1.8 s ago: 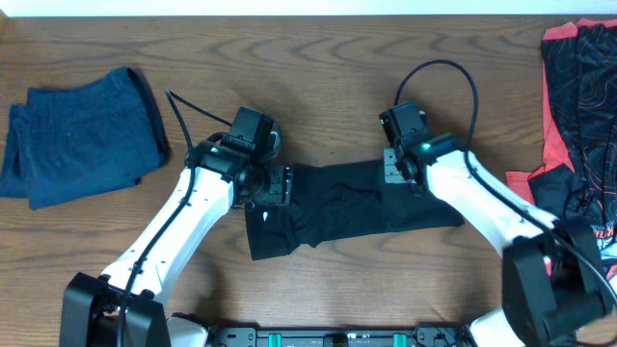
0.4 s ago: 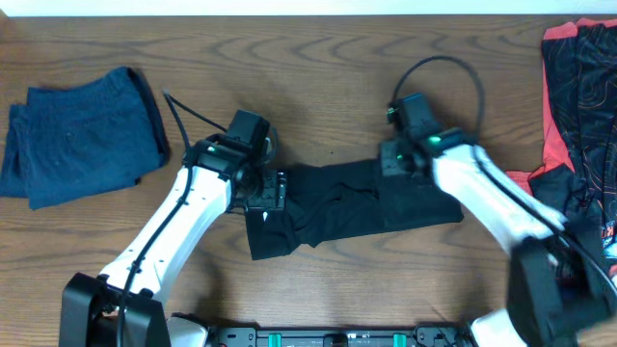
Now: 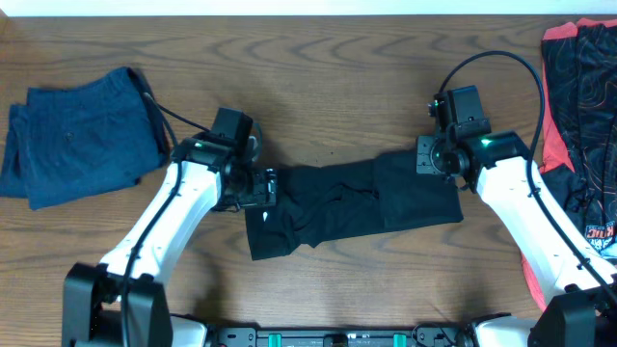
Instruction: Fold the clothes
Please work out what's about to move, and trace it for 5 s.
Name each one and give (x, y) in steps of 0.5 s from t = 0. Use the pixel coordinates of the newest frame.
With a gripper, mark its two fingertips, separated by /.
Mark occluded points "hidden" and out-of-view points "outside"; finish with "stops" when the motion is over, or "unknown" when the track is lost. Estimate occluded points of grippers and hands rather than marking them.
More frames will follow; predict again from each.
black garment: (347, 201) (347, 201) (354, 200) (356, 200) (326, 194) (302, 191) (301, 186) (307, 179) (314, 181) (317, 187) (320, 188)
robot's left gripper: (236, 200)/(273, 197) (258, 214)/(292, 210) (277, 212)/(298, 212) (289, 216)/(290, 216) (250, 203)/(251, 202) (230, 195)/(231, 195) (235, 184)/(235, 183) (253, 161)/(254, 160) (308, 167)/(309, 167) (320, 169)/(323, 169) (327, 179)/(335, 181)
robot's right gripper: (422, 154)/(442, 155) (423, 155)/(445, 156) (423, 155)/(445, 156) (423, 155)/(444, 157) (423, 156)/(444, 158) (418, 170)/(427, 170) (395, 183)/(403, 183) (389, 182)/(398, 181) (376, 186)/(386, 185) (363, 193)/(374, 191) (357, 195)/(370, 194)

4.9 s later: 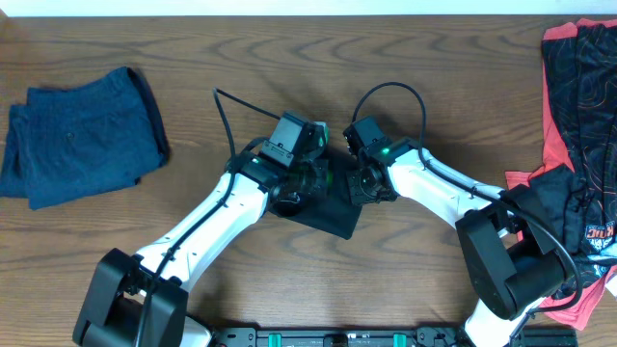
black garment: (320, 188) (316, 187) (314, 186) (317, 186) (328, 185) (334, 185) (338, 186) (348, 186) stops
robot's left gripper: (324, 177)/(332, 178) (342, 181)/(350, 183) (231, 142)/(248, 140) (247, 164)/(261, 161) (263, 170)/(278, 168) (275, 177)/(290, 177) (286, 182)/(300, 182) (284, 207)/(293, 207) (282, 209)/(291, 210) (271, 151)/(292, 153) (288, 144)/(308, 148)
robot's right gripper: (357, 195)/(369, 193) (380, 168)/(396, 169) (327, 169)/(349, 163) (341, 171)/(344, 170) (383, 174)/(383, 174) (384, 172)/(388, 173) (399, 186)/(399, 186) (413, 167)/(416, 167) (388, 183)/(412, 186) (381, 191)/(401, 194) (373, 187)/(390, 191)

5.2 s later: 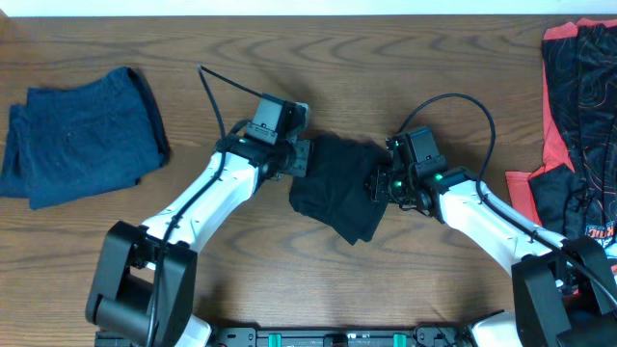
black garment: (342, 186) (342, 185) (343, 188) (341, 193) (336, 197) (335, 198) (332, 207) (338, 212) stops
robot's left gripper: (293, 152)/(313, 156) (298, 164)/(317, 169) (298, 177)/(316, 181) (296, 187)/(311, 190) (268, 177)/(298, 178) (279, 144)/(309, 150) (279, 182)/(303, 189) (275, 221)/(300, 223) (273, 205)/(297, 204) (286, 190)/(311, 194) (296, 193)/(320, 200)
robot's right gripper: (367, 184)/(384, 187) (381, 182)/(381, 182) (412, 176)/(412, 176) (415, 199)/(420, 200) (393, 182)/(401, 182) (368, 215)/(384, 214) (371, 231)/(384, 229) (379, 181)/(391, 179) (398, 182)/(413, 182) (372, 224)/(387, 224) (363, 232)/(373, 233)

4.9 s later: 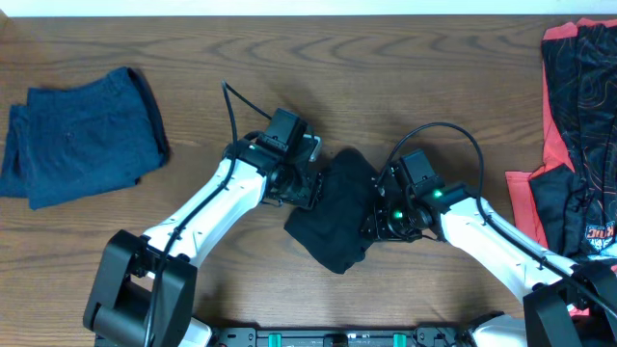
black garment: (338, 211) (338, 211) (338, 211) (338, 211) (348, 213) (357, 212) (357, 210) (357, 210) (357, 210) (367, 200) (370, 198)
robot's left gripper: (297, 190)/(321, 197) (300, 201)/(323, 208) (301, 201)/(324, 208) (301, 201)/(324, 208) (302, 204)/(324, 211) (303, 212)/(322, 217) (291, 190)/(312, 193) (300, 183)/(318, 186) (312, 189)/(328, 193) (307, 188)/(323, 191) (289, 163)/(323, 167)
robot's right gripper: (362, 232)/(374, 233) (364, 234)/(370, 234) (359, 239)/(363, 239) (365, 237)/(365, 237) (397, 242)/(397, 242) (407, 226)/(407, 226) (408, 217)/(414, 217) (404, 179)/(404, 179) (386, 206)/(386, 206) (394, 183)/(400, 183) (392, 160)/(416, 158)

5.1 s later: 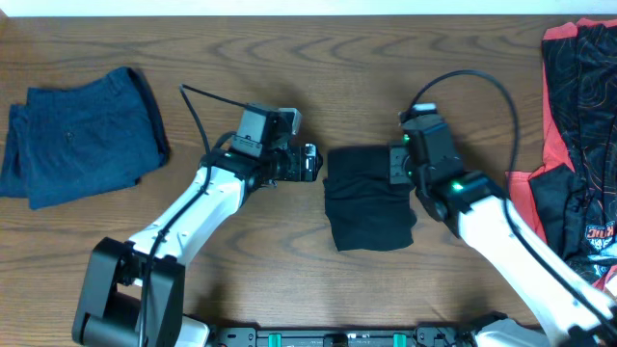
black garment: (370, 198) (370, 198) (371, 199) (306, 163) (197, 127) (121, 115) (93, 104) (85, 133) (79, 135) (75, 138) (73, 139)
robot's left gripper: (288, 158)/(323, 161) (315, 168)/(343, 167) (349, 178)/(360, 177) (319, 155)/(320, 154) (165, 108)/(167, 107) (91, 103)/(92, 102) (60, 88)/(62, 87) (22, 145)/(37, 126) (1, 130)/(23, 93) (52, 138)/(73, 105) (36, 146)/(55, 115)
robot's right gripper: (394, 146)/(419, 145) (400, 160)/(427, 159) (401, 161)/(427, 159) (403, 160)/(429, 158) (407, 164)/(433, 163) (407, 164)/(433, 163) (407, 164)/(433, 163) (408, 167)/(434, 165) (408, 169)/(434, 168) stops

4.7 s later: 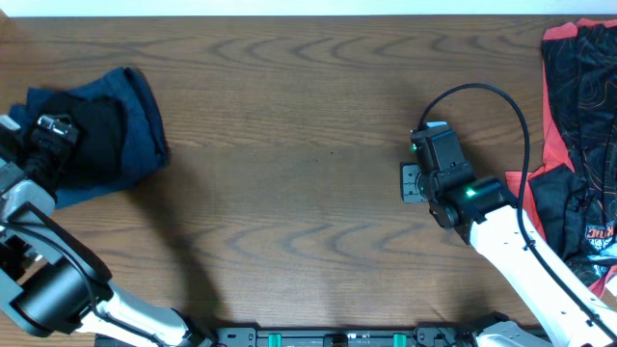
robot's left gripper: (47, 151)/(66, 118) (37, 141)/(56, 112) (59, 101)/(80, 75) (117, 129)/(129, 102) (126, 95)/(141, 73) (219, 143)/(263, 138) (195, 171)/(246, 171) (159, 196)/(219, 199) stops
robot's right gripper: (408, 171)/(435, 170) (409, 173)/(436, 172) (408, 173)/(436, 172) (407, 173)/(435, 172) (400, 160)/(430, 159) (426, 136)/(465, 142) (442, 158)/(491, 168) (493, 178)/(549, 196) (486, 207)/(541, 225) (487, 227)/(543, 242) (489, 185)/(540, 197)

